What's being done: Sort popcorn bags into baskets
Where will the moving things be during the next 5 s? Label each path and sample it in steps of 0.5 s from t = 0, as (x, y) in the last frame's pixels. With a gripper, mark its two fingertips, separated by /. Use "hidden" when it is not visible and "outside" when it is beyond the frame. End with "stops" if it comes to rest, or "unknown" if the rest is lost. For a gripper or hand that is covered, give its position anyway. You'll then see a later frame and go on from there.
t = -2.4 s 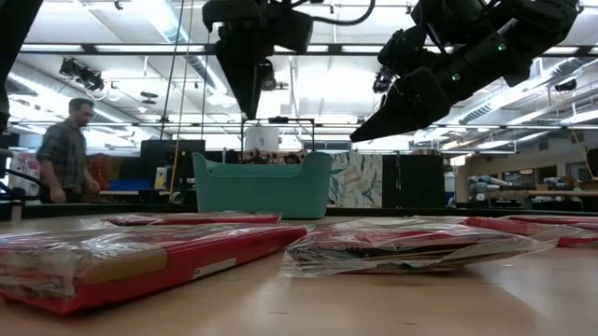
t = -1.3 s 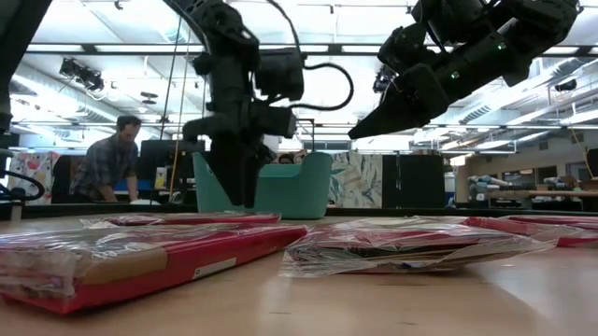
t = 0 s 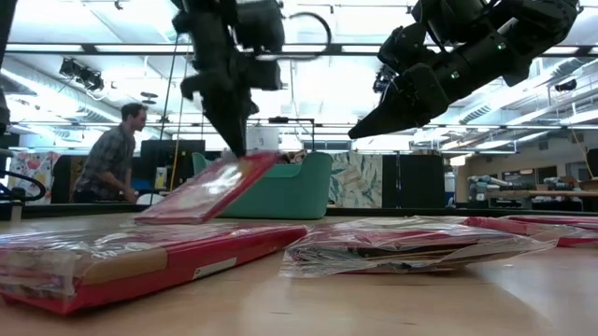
red popcorn bag: (209, 189) (249, 155) (281, 119) (289, 107) (282, 141) (293, 155) (280, 167) (267, 174) (259, 174) hidden hidden
robot's left gripper: (243, 158)/(243, 158) (243, 112)/(243, 112) (260, 73)/(260, 73) (270, 74)/(270, 74) (294, 95)/(294, 95) (297, 119)/(297, 118) (266, 134)/(266, 134) (242, 146)/(242, 146) (222, 149)/(225, 149) (249, 128)/(250, 116) (236, 124)/(226, 113)

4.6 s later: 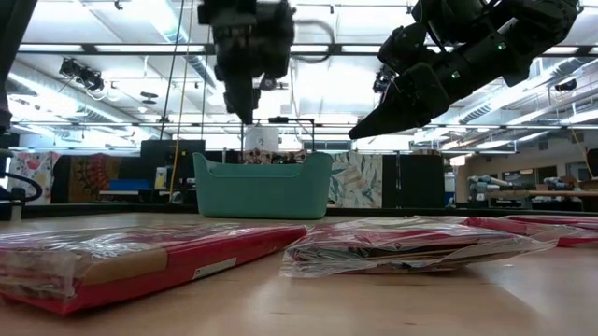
red popcorn bag: (133, 260) (133, 260) (133, 260) (133, 260) (190, 227) (188, 221) (188, 220) (188, 220) (189, 220) (193, 220) (196, 220)
robot's left gripper: (249, 124)/(248, 112) (228, 135)/(215, 125) (185, 170)/(153, 159) (181, 216)/(144, 215) (148, 228)/(128, 237) (185, 192)/(171, 199) (128, 190)/(110, 199) (112, 207)/(94, 218) (116, 209)/(100, 221) (111, 212)/(95, 225) (124, 211)/(110, 223)

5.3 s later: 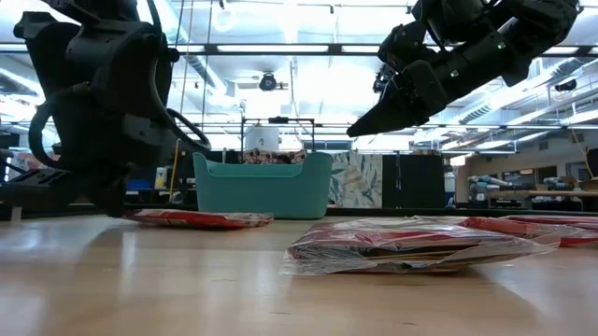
red popcorn bag: (198, 219) (211, 209) (223, 199) (234, 190) (233, 190) (233, 190) (232, 190) (230, 190) (242, 161) (255, 132) (263, 140)
robot's left gripper: (118, 218)/(117, 219) (145, 185)/(145, 185) (165, 172)/(165, 172) (171, 163)/(171, 163) (171, 162)/(171, 163) (186, 150)/(177, 159) (233, 171)/(230, 184) (229, 186)/(229, 189) (219, 165)/(218, 168) (240, 119)/(239, 121) (264, 137)/(264, 139)
robot's right gripper: (348, 133)/(347, 134) (347, 131)/(346, 133) (308, 140)/(305, 133) (273, 176)/(277, 162) (275, 182)/(276, 179) (276, 182)/(276, 181) (273, 177)/(273, 177) (271, 176)/(271, 175) (278, 147)/(282, 143) (338, 120)/(343, 115) (352, 113)/(357, 110)

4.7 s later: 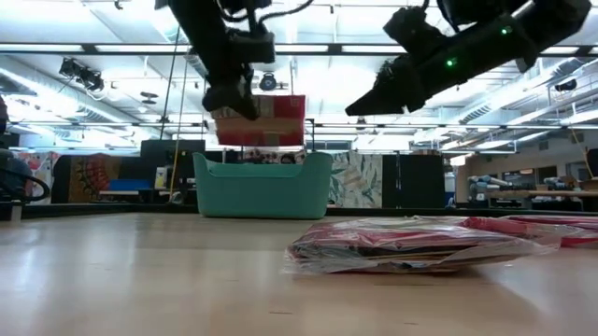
red popcorn bag: (260, 120) (265, 153) (266, 167) (264, 171) hidden hidden hidden hidden hidden hidden hidden
red popcorn bag: (409, 246) (409, 246) (409, 246) (409, 246) (409, 246) (409, 246) (409, 246) (400, 236) (388, 223) (376, 210) (365, 219)
robot's left gripper: (256, 117)/(256, 119) (262, 151)/(262, 153) (266, 159)/(265, 164) (265, 159)/(264, 167) (257, 163)/(257, 168) (283, 144)/(278, 144) (290, 152)/(283, 151) (319, 184)/(312, 187) (324, 223)/(316, 230) (314, 219)/(306, 225) (315, 158)/(309, 153)
robot's right gripper: (347, 113)/(352, 110) (351, 111)/(356, 108) (351, 113)/(355, 110) (350, 113)/(355, 110) (350, 111)/(354, 109) (351, 115)/(354, 113) (378, 151)/(373, 154) (444, 192)/(425, 192) (485, 252)/(453, 243) (413, 211)/(393, 206) (401, 189)/(379, 186)

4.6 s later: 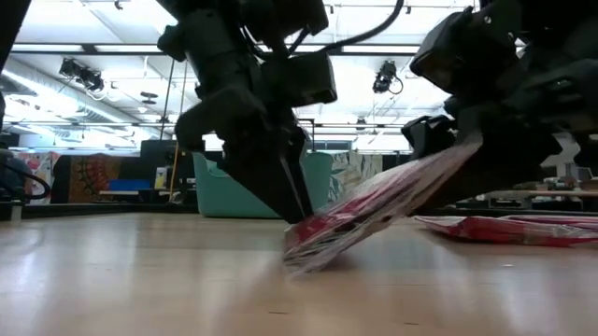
red popcorn bag: (374, 207) (362, 222) (351, 237) (340, 239) (332, 219) (323, 200) (311, 177) (295, 148) (279, 119) (267, 111) (262, 134)
robot's left gripper: (309, 217)/(300, 222) (316, 158)/(311, 149) (279, 191)/(254, 189) (288, 232)/(264, 242) (287, 234)/(264, 245) (289, 222)/(268, 231) (272, 144)/(261, 141) (246, 113)/(242, 112) (212, 82)/(213, 77) (189, 79)/(186, 72) (186, 67)/(182, 58)
robot's right gripper: (407, 206)/(388, 202) (393, 180)/(372, 177) (410, 203)/(384, 193) (431, 204)/(396, 177) (395, 219)/(367, 179) (370, 207)/(359, 193) (361, 175)/(360, 174) (311, 133)/(311, 132) (277, 92)/(277, 92) (270, 92)/(270, 91) (259, 121)/(259, 121)

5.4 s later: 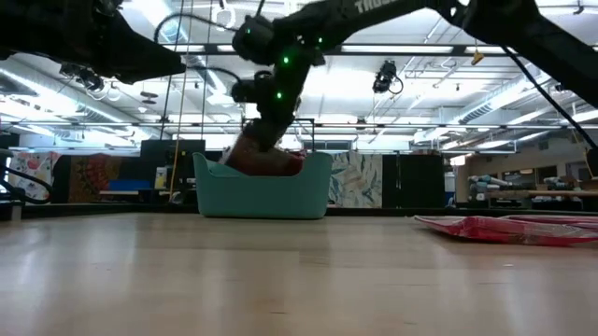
red popcorn bag: (262, 161) (261, 167) (261, 170) (261, 173) stops
red popcorn bag: (512, 231) (512, 231) (512, 231) (512, 231) (512, 231) (512, 231) (512, 231) (512, 231) (432, 232) (266, 229) (233, 229)
robot's left gripper: (186, 66)/(183, 58) (187, 65)/(184, 57) (187, 64)/(184, 56) (186, 68)/(184, 61) (186, 72)/(183, 65) (185, 73)/(183, 67) (185, 73)/(183, 67) (185, 72)/(178, 64) (185, 72)/(180, 66) (178, 105)/(169, 99) (202, 150)/(195, 145)
robot's right gripper: (263, 150)/(263, 149) (256, 158)/(258, 156) (239, 151)/(245, 149) (271, 124)/(275, 125) (318, 128)/(318, 128) (382, 156)/(374, 156) (434, 185)/(418, 188) (484, 197)/(469, 198) (423, 224)/(411, 222) (348, 177)/(340, 177) (342, 212)/(334, 207)

